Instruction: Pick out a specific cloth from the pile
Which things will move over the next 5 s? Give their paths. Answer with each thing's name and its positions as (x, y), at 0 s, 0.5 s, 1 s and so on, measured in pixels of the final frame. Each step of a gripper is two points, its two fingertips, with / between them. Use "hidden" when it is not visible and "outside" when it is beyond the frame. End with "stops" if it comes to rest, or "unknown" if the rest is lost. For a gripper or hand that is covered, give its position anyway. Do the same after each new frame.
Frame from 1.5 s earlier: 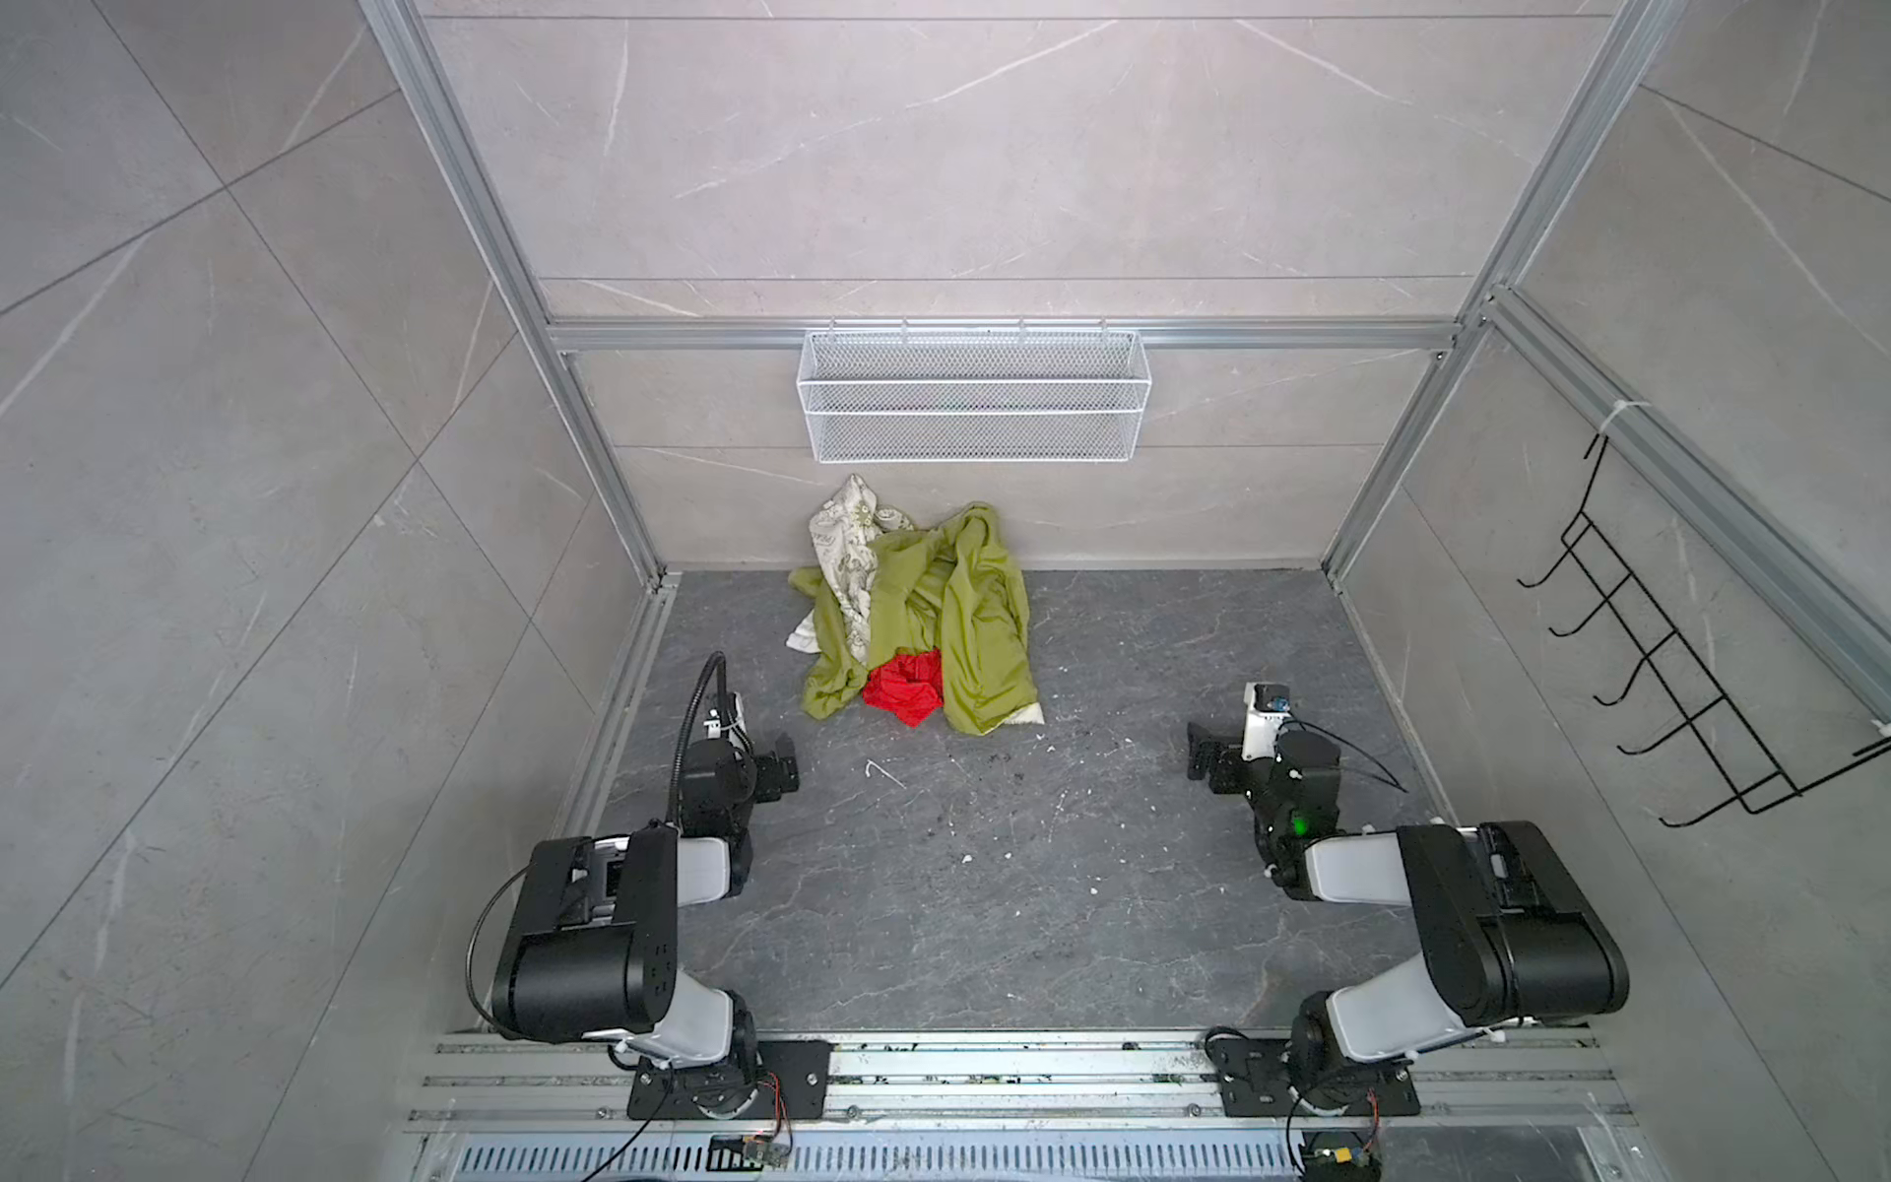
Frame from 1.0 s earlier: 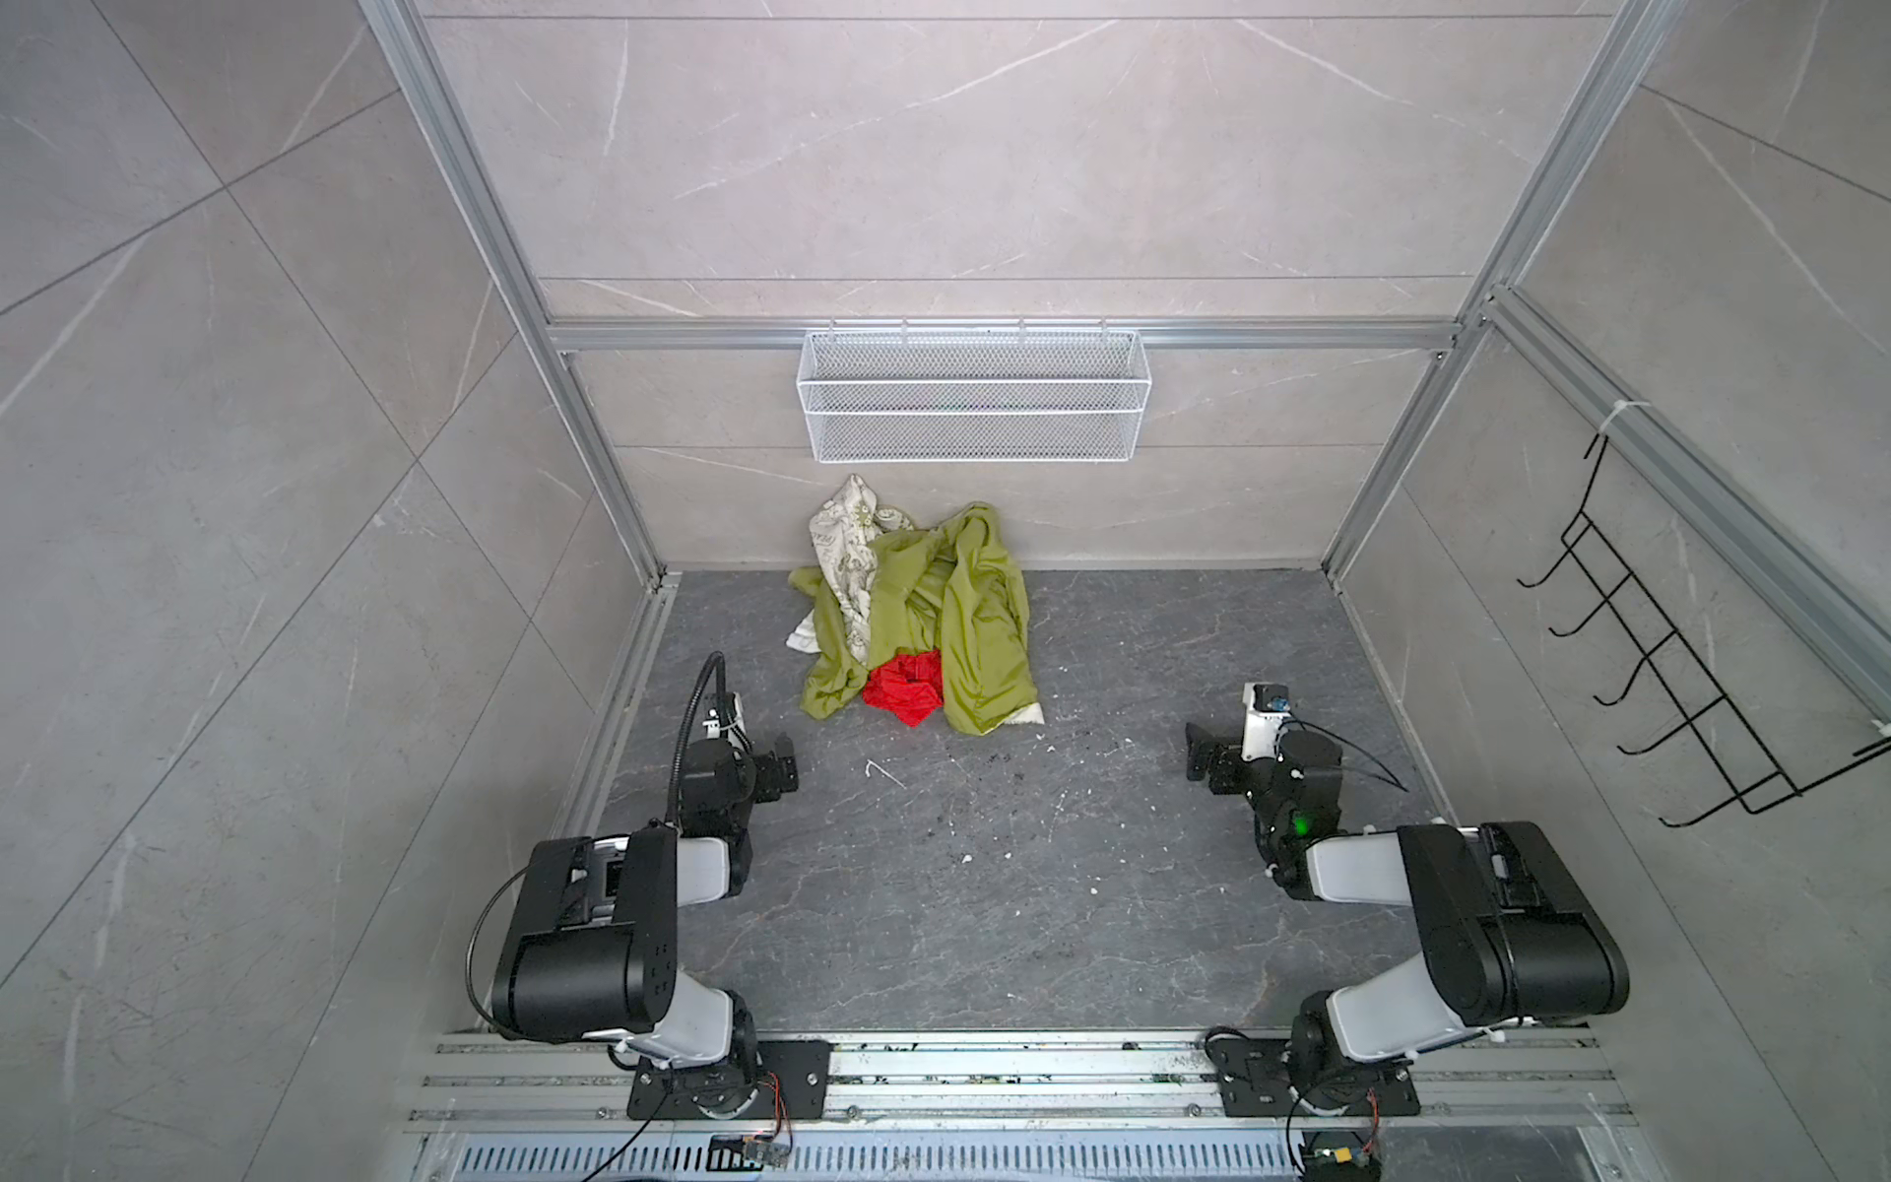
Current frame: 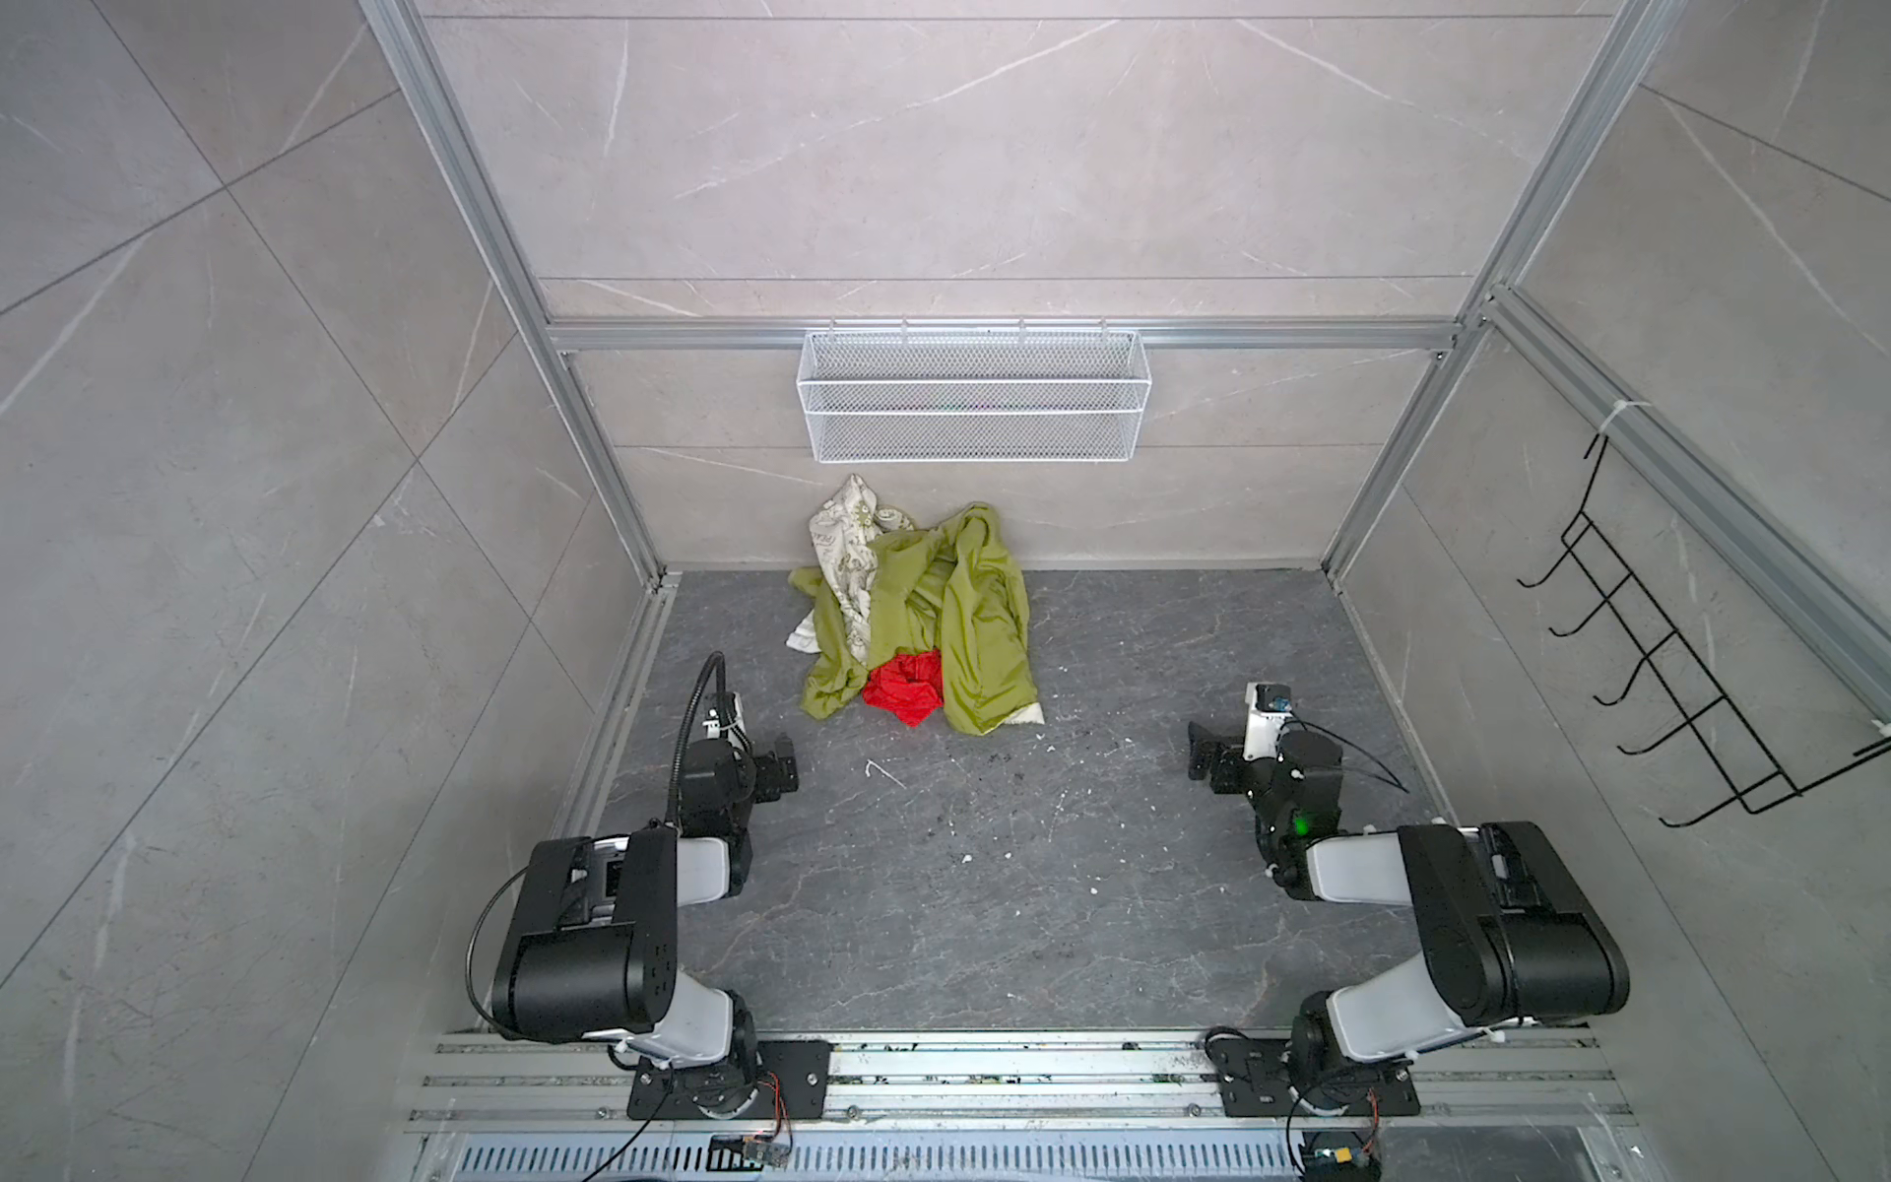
robot's left gripper: (712, 739)/(782, 731) (712, 739)/(782, 731) (701, 698)/(762, 679) (788, 718)/(837, 689) (852, 714)/(894, 683) (888, 687)/(919, 657) (891, 671)/(917, 644) (893, 678)/(904, 667) (894, 676)/(894, 676) (898, 638)/(898, 638) (902, 613)/(903, 613)
robot's right gripper: (1191, 726)/(1259, 726) (1194, 726)/(1262, 726) (1211, 650)/(1280, 668) (1078, 680)/(1145, 672) (1028, 721)/(1090, 686) (1010, 717)/(1070, 678) stops

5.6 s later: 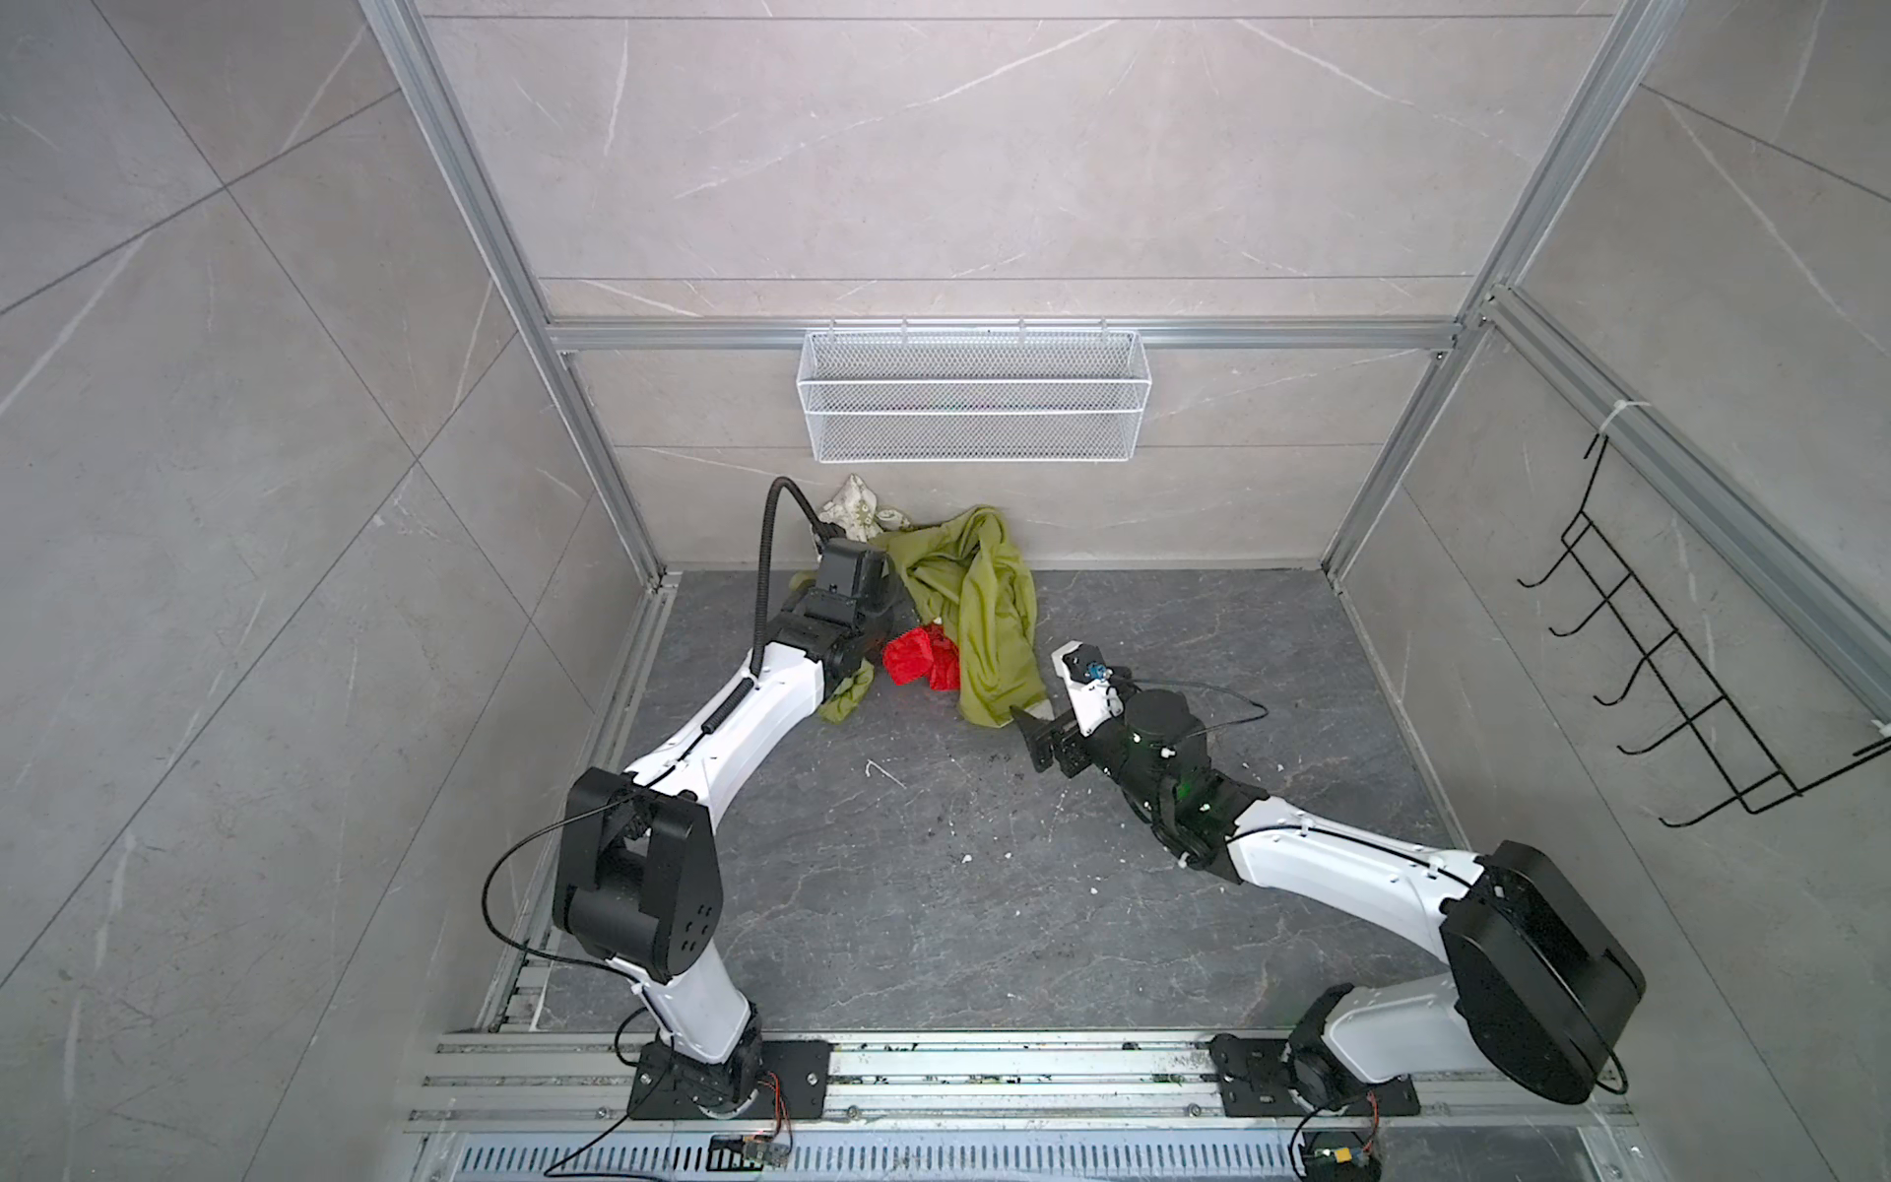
robot's left gripper: (899, 594)/(899, 593) (897, 582)/(897, 581) (887, 573)/(887, 572) (883, 592)/(883, 592) (884, 592)/(885, 592) (872, 583)/(872, 583) (870, 583)/(871, 583) (867, 549)/(867, 548) (876, 540)/(877, 540) (901, 530)/(901, 530) (905, 500)/(906, 500)
robot's right gripper: (1013, 709)/(1075, 668) (1009, 711)/(1072, 670) (1007, 713)/(1069, 672) (1003, 720)/(1065, 675) (996, 728)/(1057, 681) (998, 730)/(1057, 680) (997, 727)/(1057, 676) (994, 727)/(1055, 674) (963, 765)/(1005, 694) (941, 731)/(989, 662) (911, 702)/(963, 638)

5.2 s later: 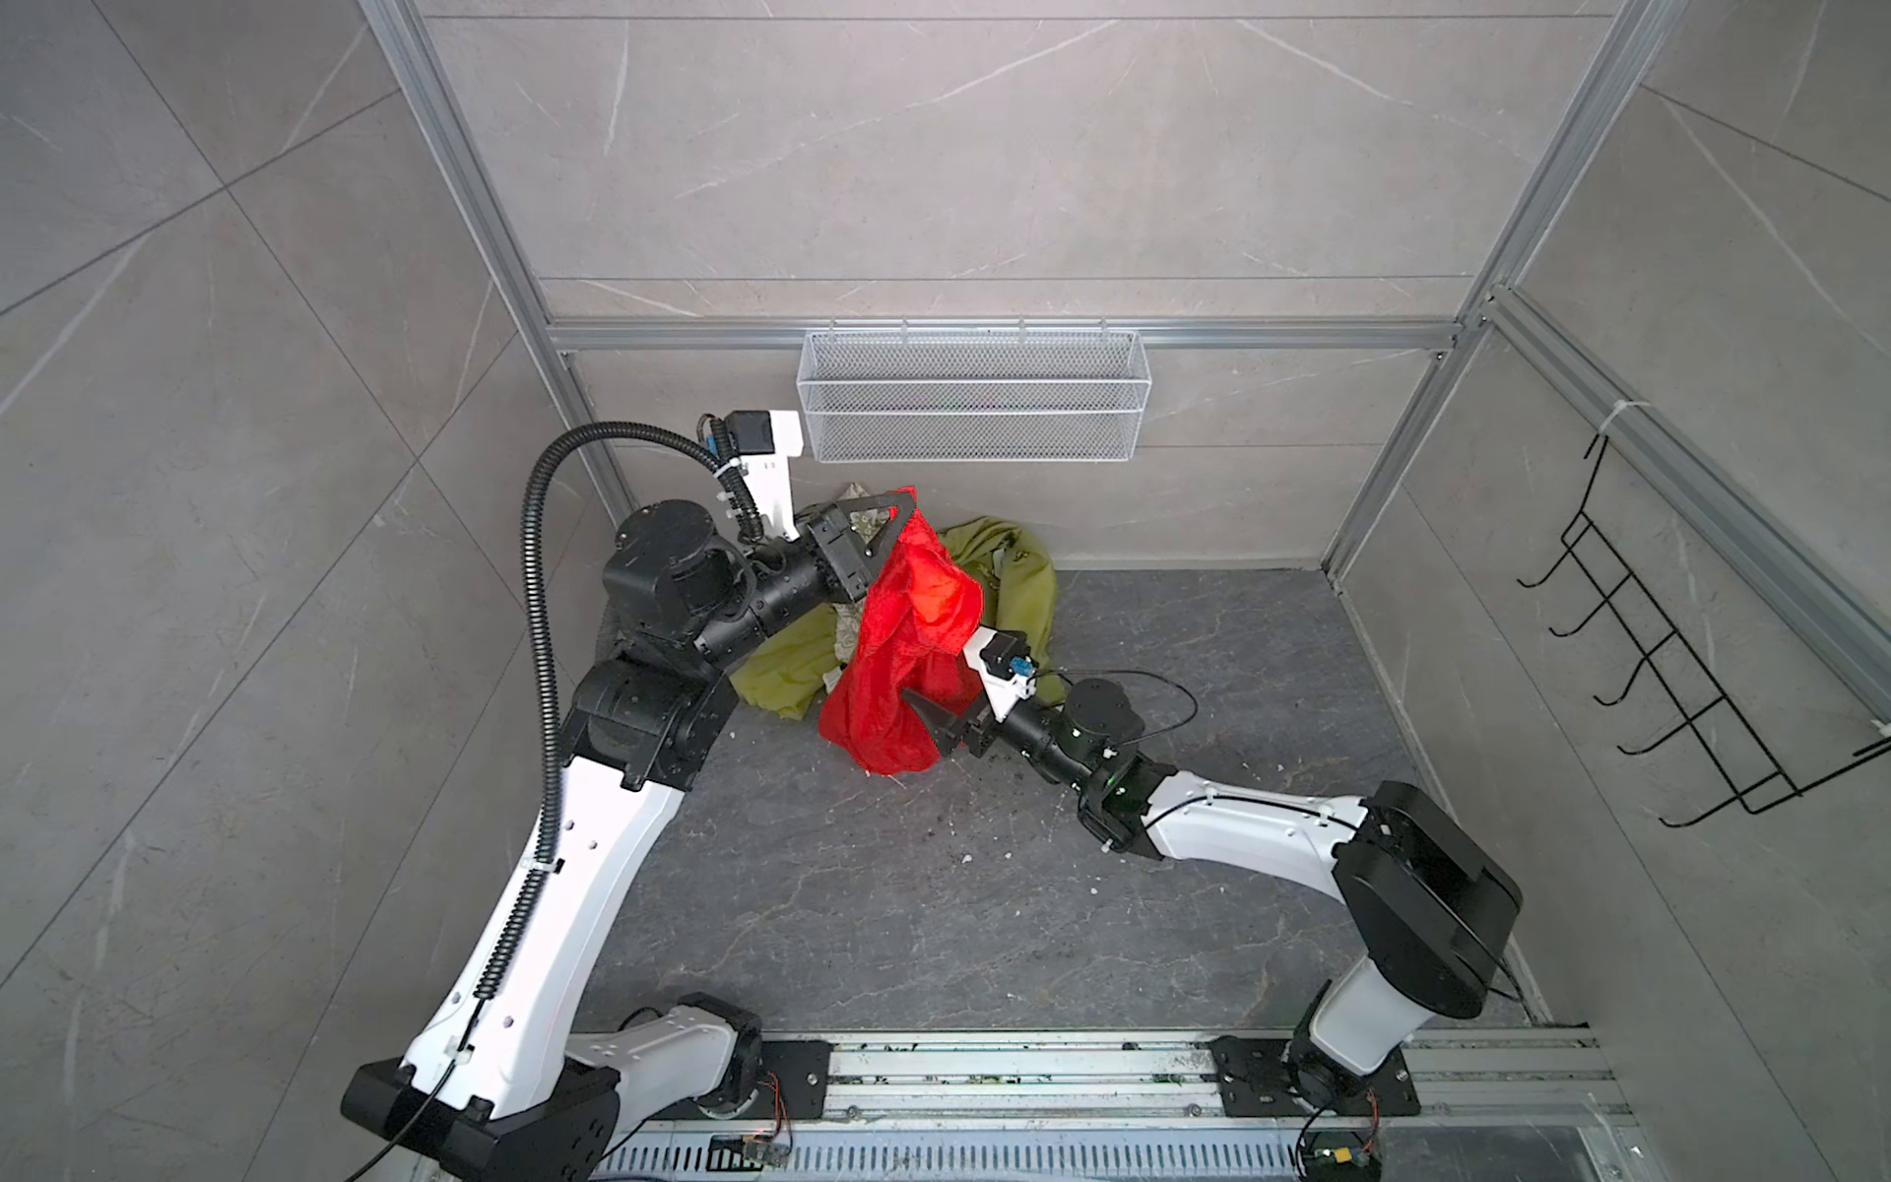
red cloth: (904, 647) (897, 655) (889, 659) (894, 661) (916, 670) (940, 689) (959, 706) (973, 715) (1002, 739) (1029, 760) (1054, 790)
robot's left gripper: (907, 498)/(907, 498) (897, 474)/(897, 474) (891, 472)/(891, 472) (861, 479)/(862, 479) (857, 511)/(857, 512) (864, 553)/(864, 553) (877, 605)/(878, 605) (879, 618)/(880, 618) (867, 619)/(896, 622) (856, 625)/(888, 630) (853, 631)/(885, 635)
robot's right gripper: (903, 691)/(958, 630) (868, 696)/(920, 633) (882, 667)/(890, 657) (896, 656)/(898, 653) (922, 643)/(924, 640) (954, 637)/(956, 635) (978, 633)/(980, 631) (996, 639)/(999, 636) (1033, 649)/(1036, 646) (1053, 664)/(1055, 660) (1084, 697)/(1086, 694)

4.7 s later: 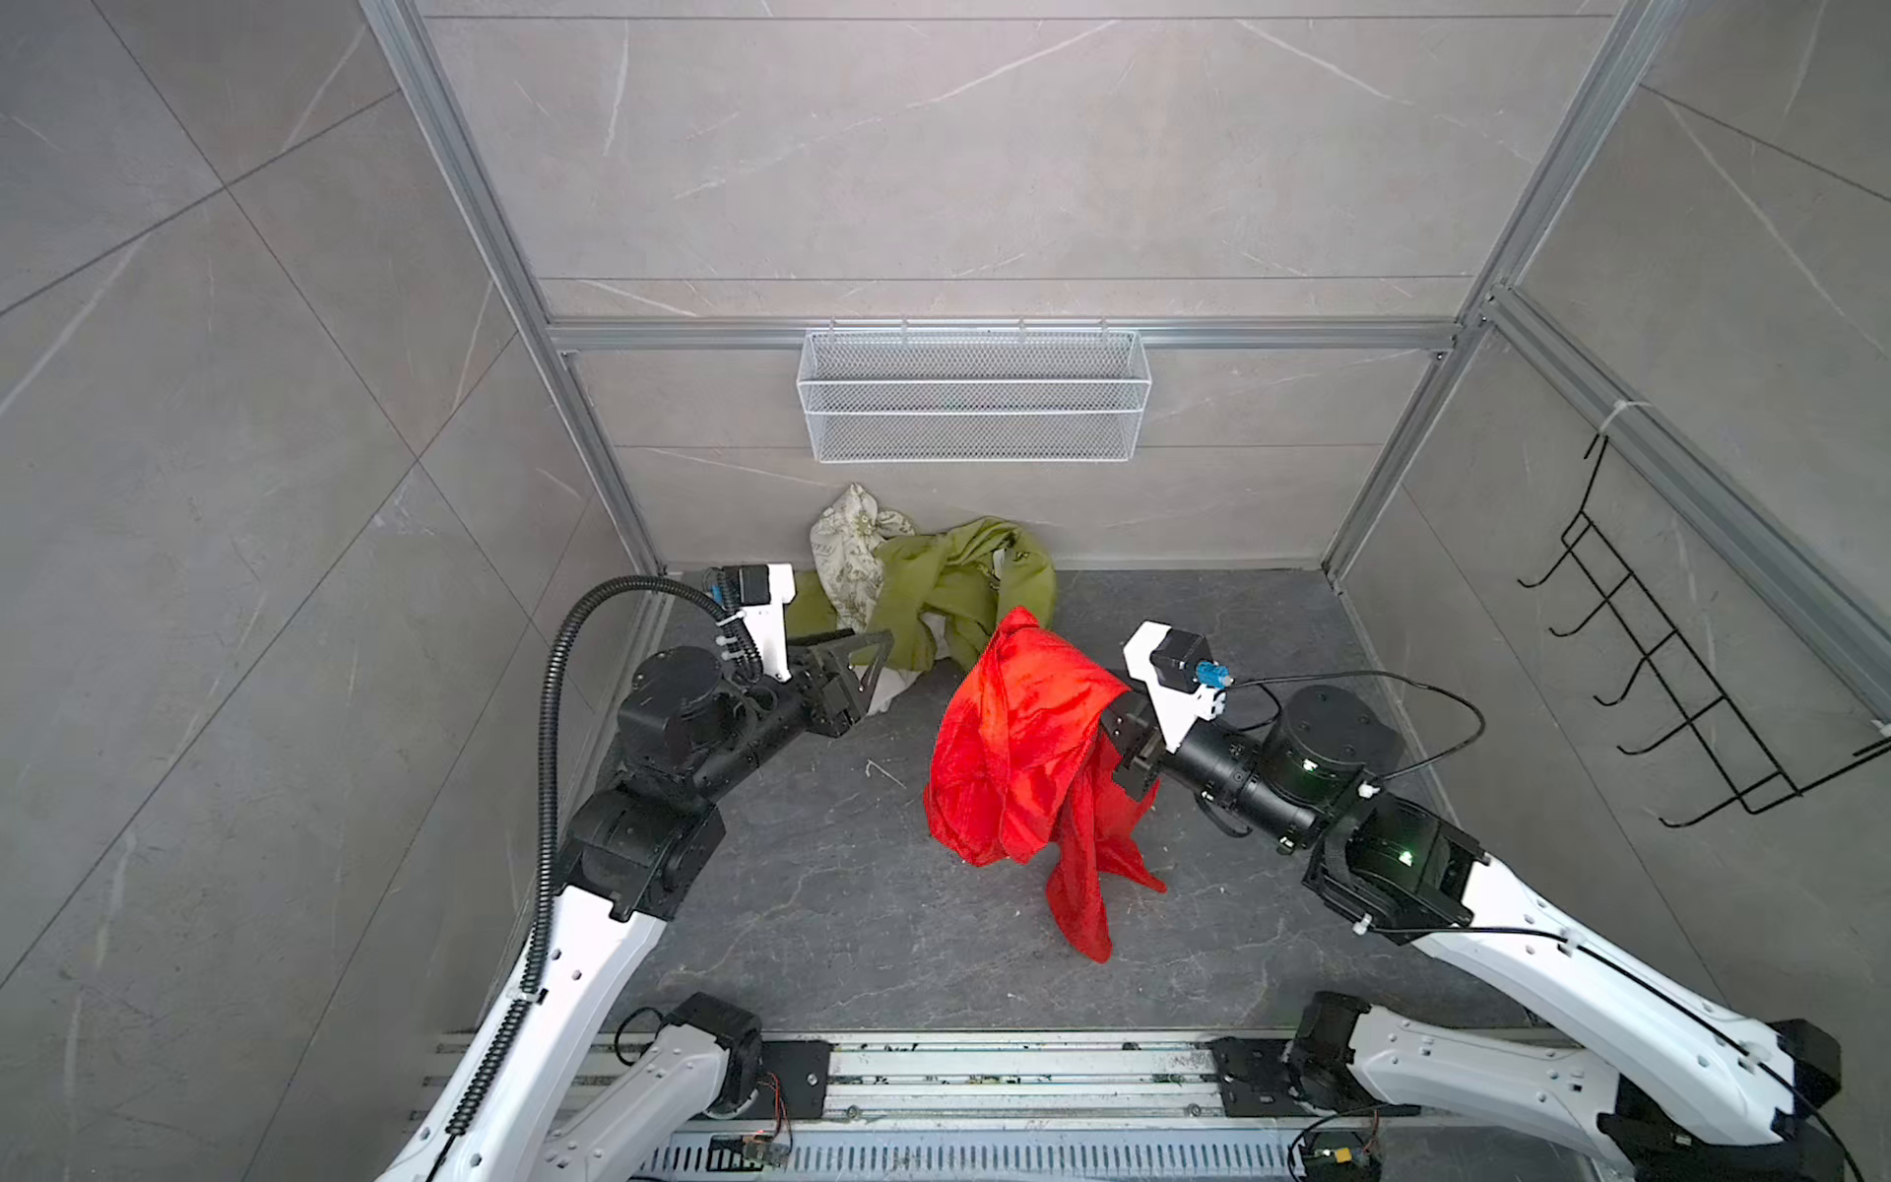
red cloth: (1037, 768) (1070, 810) (1070, 819) (1097, 831) (1101, 862) (1091, 899) (1075, 923) (1066, 937) stops
robot's left gripper: (855, 630)/(887, 635) (852, 630)/(884, 634) (858, 628)/(890, 631) (862, 627)/(894, 630) (861, 628)/(893, 630) (864, 658)/(905, 660) (855, 756)/(907, 754) (862, 798)/(908, 790) (861, 837)/(903, 822) (861, 859)/(900, 840) (861, 859)/(900, 839)
robot's right gripper: (1066, 672)/(1068, 669) (1092, 709)/(1095, 706) (1107, 711)/(1109, 709) (1124, 722)/(1126, 720) (1115, 766)/(1117, 764) (1088, 825)/(1091, 822) (1061, 849)/(1063, 847) (1039, 884)/(1041, 882) (1026, 901)/(1028, 898) (1015, 907)/(1017, 904) (1014, 915)/(1015, 913)

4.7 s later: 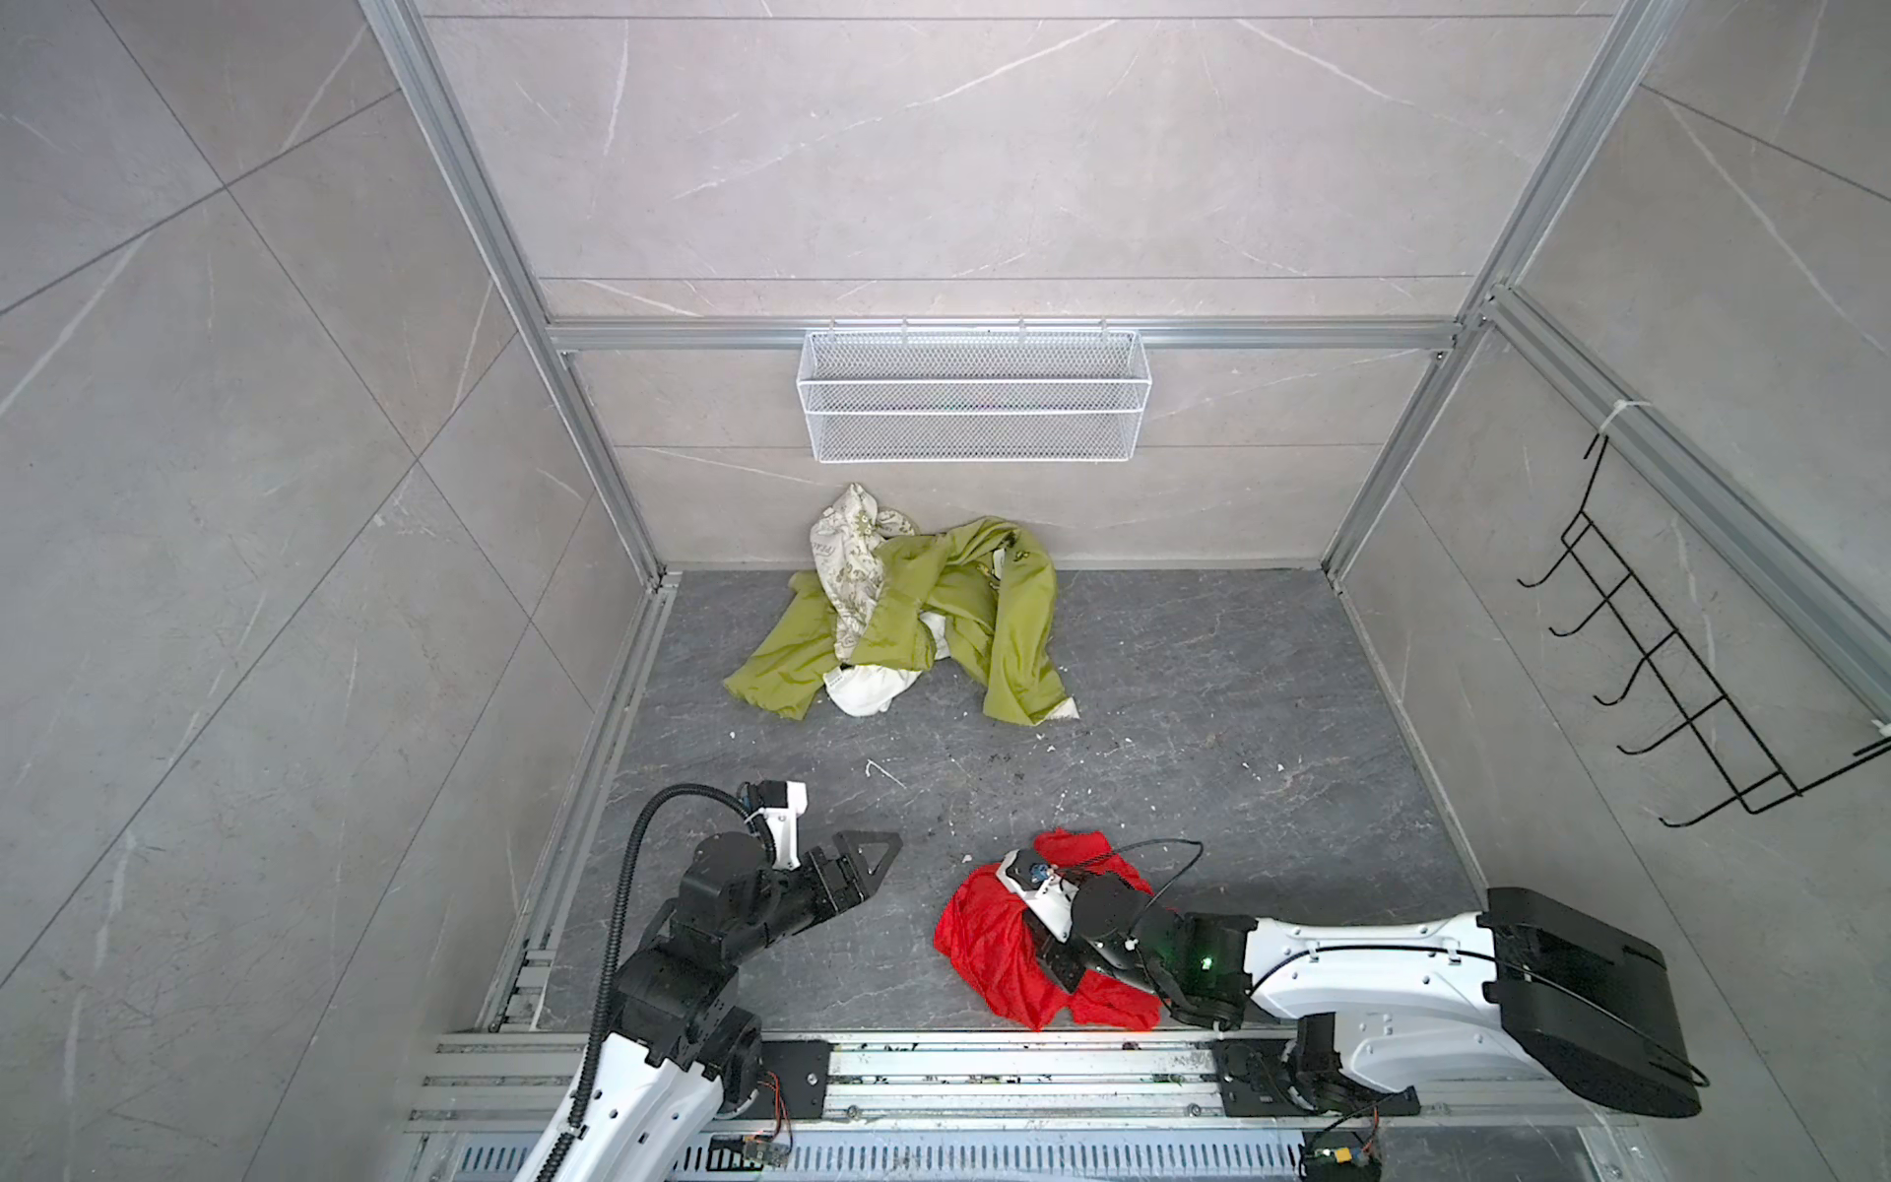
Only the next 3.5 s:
robot's left gripper: (861, 859)/(900, 840) (861, 859)/(900, 839) (862, 860)/(901, 840) (863, 860)/(902, 839) (865, 855)/(905, 835) (798, 791)/(861, 772) (732, 774)/(807, 765) (713, 753)/(783, 744)
robot's right gripper: (1012, 911)/(1013, 908) (1015, 918)/(1016, 915) (1015, 920)/(1016, 918) (1019, 918)/(1034, 895) (1035, 914)/(1061, 876) (1078, 810)/(1130, 771) (1173, 714)/(1260, 701) (1219, 720)/(1298, 719)

